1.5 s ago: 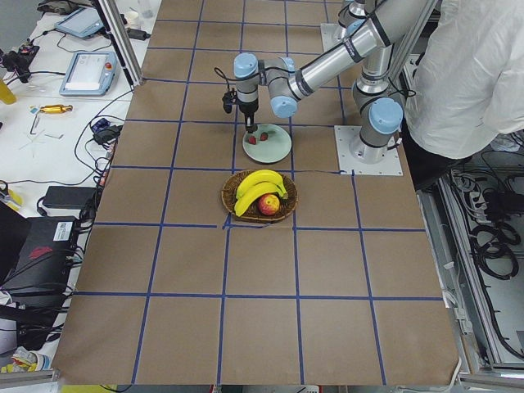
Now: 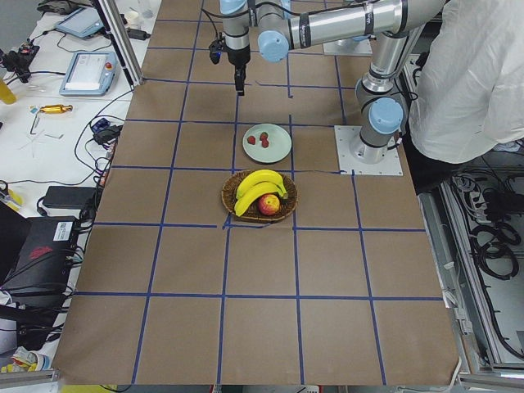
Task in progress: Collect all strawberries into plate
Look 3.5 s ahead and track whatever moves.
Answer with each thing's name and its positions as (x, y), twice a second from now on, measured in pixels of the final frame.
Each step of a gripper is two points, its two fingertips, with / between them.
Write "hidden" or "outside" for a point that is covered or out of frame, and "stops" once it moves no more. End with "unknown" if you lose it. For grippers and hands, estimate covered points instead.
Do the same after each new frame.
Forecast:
robot's left gripper: (241, 95)/(243, 79) (233, 78)/(235, 62) (225, 69)/(227, 53) (226, 68)/(228, 52) (227, 71)/(230, 55) (228, 70)/(233, 54) stops

